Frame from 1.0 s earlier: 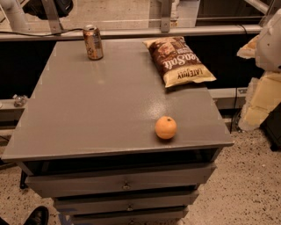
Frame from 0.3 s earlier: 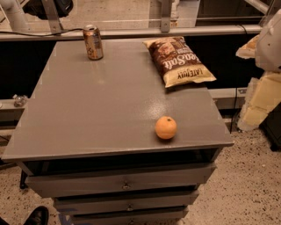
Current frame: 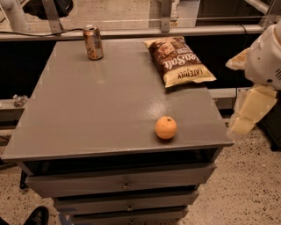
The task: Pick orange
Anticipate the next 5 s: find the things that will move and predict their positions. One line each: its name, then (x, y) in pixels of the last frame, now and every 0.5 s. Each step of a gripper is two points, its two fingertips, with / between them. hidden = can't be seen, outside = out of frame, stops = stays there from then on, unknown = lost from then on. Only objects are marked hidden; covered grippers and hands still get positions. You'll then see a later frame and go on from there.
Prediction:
orange: (166, 127) (166, 127) (166, 127) (166, 127) (166, 127) (166, 127) (166, 127) (166, 127) (166, 127) (166, 121) (163, 106)
robot gripper: (231, 137)/(227, 65) (206, 152)/(206, 85) (186, 160)/(191, 98) (175, 156)/(185, 99) (170, 150)/(184, 99) (167, 146)/(183, 97) (166, 145)/(184, 97) (163, 142)/(177, 105) (160, 138)/(170, 113) (160, 131)/(170, 111) (157, 116)/(168, 96)

